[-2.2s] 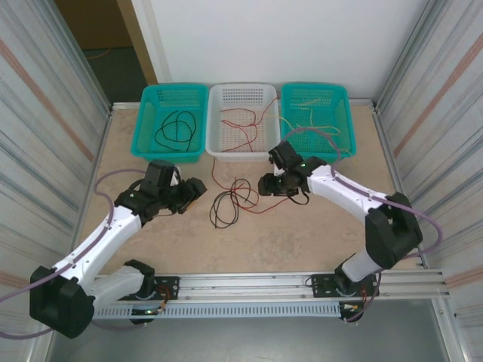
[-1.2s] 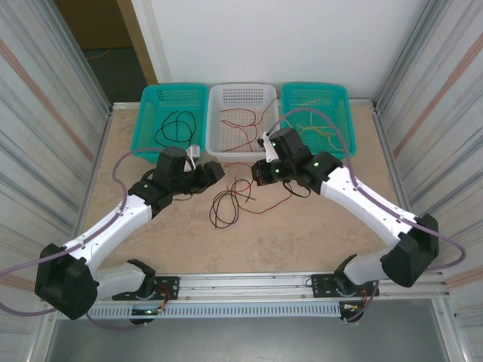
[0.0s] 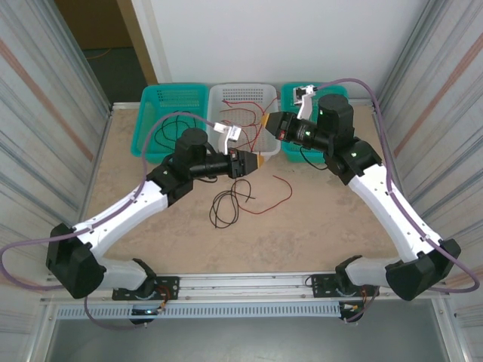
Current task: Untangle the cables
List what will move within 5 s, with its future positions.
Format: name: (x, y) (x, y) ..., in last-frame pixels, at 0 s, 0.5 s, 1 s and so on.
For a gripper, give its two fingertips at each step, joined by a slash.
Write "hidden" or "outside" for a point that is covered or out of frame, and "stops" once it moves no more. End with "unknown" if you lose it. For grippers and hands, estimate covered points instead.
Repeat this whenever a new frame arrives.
thin red cable: (251, 131) (254, 134) (252, 133) (246, 129) (242, 128) (241, 134) stops
thin black cable: (229, 204) (229, 204) (229, 204) (229, 204) (229, 204) (229, 204) (229, 204) (229, 204) (234, 191) (241, 173) (241, 174)
thin black cable: (226, 207) (226, 207) (226, 207) (226, 207) (226, 207) (226, 207) (226, 207) (226, 207) (233, 195) (244, 181) (246, 186)
robot's left gripper: (259, 159)/(263, 161) (266, 169)/(269, 170) (252, 176)/(263, 178) (205, 179)/(222, 176) (189, 195)/(207, 189) (202, 212)/(216, 209) (212, 204)/(225, 202) (206, 201)/(219, 197) (207, 193)/(221, 190) (211, 164)/(227, 164) (218, 158)/(233, 160)
robot's right gripper: (264, 119)/(264, 119) (265, 118)/(266, 118) (263, 111)/(264, 111) (256, 98)/(256, 98) (254, 108)/(262, 112) (255, 141)/(264, 143) (251, 191)/(262, 195) (251, 198)/(253, 199) (253, 178)/(254, 178) (261, 150)/(261, 149) (258, 145)/(258, 145)

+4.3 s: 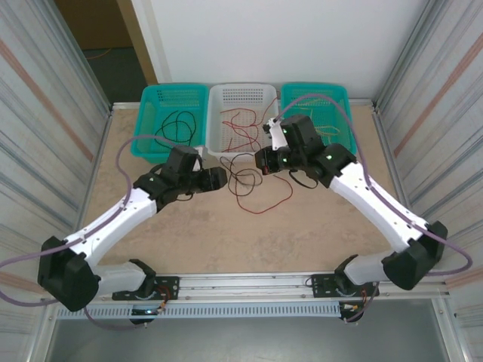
thin black cable: (241, 172) (241, 173) (241, 175) (241, 176) (233, 165) (225, 152) (231, 146) (244, 141) (245, 138) (241, 136) (244, 139)
thin black cable: (244, 179) (245, 184) (247, 189) (248, 194) (252, 196) (256, 198) stops
robot's left gripper: (210, 180)/(225, 178) (213, 160)/(229, 161) (225, 158)/(236, 160) (232, 156)/(233, 156) (229, 144)/(230, 144) (215, 135)/(216, 135) (214, 134)/(214, 133) (215, 165)/(226, 160) (236, 165)/(255, 178) (238, 152)/(255, 163) (246, 160)/(246, 160)
robot's right gripper: (256, 159)/(256, 159) (260, 147)/(261, 147) (255, 146)/(256, 146) (255, 143)/(256, 143) (250, 167)/(262, 166) (236, 174)/(249, 172) (232, 176)/(233, 176) (239, 151)/(239, 151) (238, 131)/(238, 131) (234, 126)/(234, 126) (235, 126)/(235, 126)

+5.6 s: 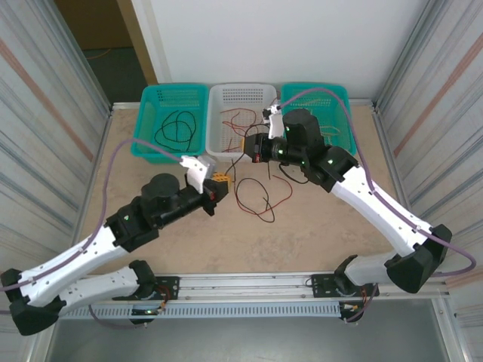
thin black cable: (245, 154) (193, 173) (187, 101) (180, 136) stops
thin black cable: (257, 199) (257, 199) (257, 199) (257, 199) (257, 199) (260, 206) (248, 186) (246, 160) (241, 156) (232, 152) (232, 152)
thin red cable: (263, 198) (263, 198) (263, 198) (263, 198) (263, 198) (263, 198) (263, 198) (264, 189) stops
robot's left gripper: (231, 179)/(232, 179) (206, 153)/(206, 153) (172, 93)/(172, 93) (175, 125)/(188, 119) (190, 150)/(203, 147) (199, 181)/(210, 177) (210, 182)/(221, 178) (218, 176)/(228, 171) (224, 171)/(233, 166) (227, 170)/(236, 165) (232, 168)/(236, 166)
robot's right gripper: (243, 142)/(243, 142) (256, 136)/(271, 137) (263, 147)/(277, 148) (262, 159)/(278, 160) (254, 203)/(266, 202) (255, 214)/(255, 214) (247, 194)/(247, 194) (243, 164)/(244, 164) (238, 160)/(238, 160) (235, 152)/(235, 152) (233, 148)/(233, 149)

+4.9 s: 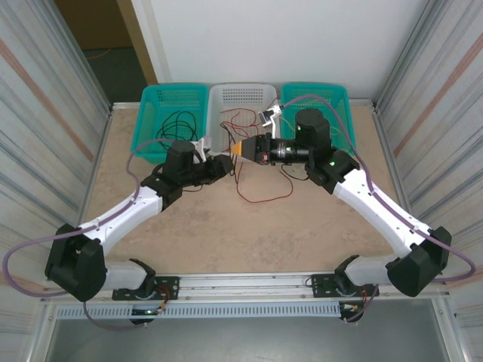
thin black cable: (232, 152) (233, 152) (227, 146) (210, 150) (199, 153) (191, 137) (170, 114) (176, 131) stops
thin red cable: (264, 189) (264, 189) (264, 189) (264, 189) (264, 189) (264, 189) (264, 189) (264, 189) (264, 189) (265, 195) (263, 158)
robot's left gripper: (230, 168)/(236, 165) (234, 168)/(234, 167) (208, 158)/(208, 158) (191, 153)/(192, 153) (185, 148)/(186, 147) (167, 130)/(168, 130) (148, 95)/(149, 95) (147, 107)/(162, 99) (159, 144)/(174, 139) (171, 168)/(184, 164) (204, 159)/(217, 159)
robot's right gripper: (234, 149)/(234, 149) (239, 143)/(239, 143) (247, 165)/(247, 165) (243, 189)/(244, 189) (242, 186)/(255, 187) (248, 186)/(262, 187) (246, 194)/(261, 193) (245, 198)/(259, 196) (240, 202)/(251, 198) (245, 199)/(245, 199) (243, 160)/(244, 160)

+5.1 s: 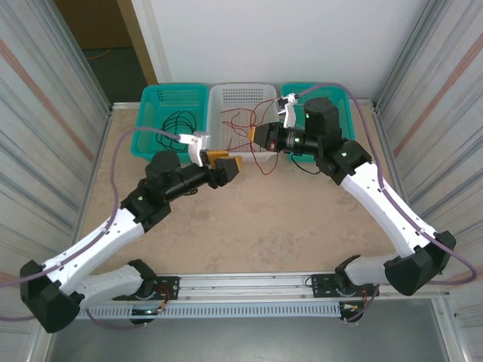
thin red cable: (263, 144) (254, 121) (258, 131) (249, 140) (240, 144) (229, 112) (237, 130) (240, 131) stops
robot's left gripper: (228, 154)/(241, 160) (247, 143)/(259, 150) (251, 151)/(252, 151) (270, 174)/(270, 174) (243, 130)/(244, 130) (225, 86)/(226, 86) (226, 102)/(238, 101) (197, 118)/(221, 120) (125, 178)/(152, 170) (137, 175)/(163, 172) (145, 171)/(170, 170)
robot's right gripper: (250, 134)/(250, 134) (249, 114)/(249, 114) (258, 119)/(259, 119) (270, 135)/(270, 135) (286, 132)/(306, 133) (297, 142)/(318, 144) (304, 141)/(325, 144) (316, 140)/(341, 148) (340, 166)/(366, 178) (332, 172)/(356, 177) (322, 168)/(346, 170)

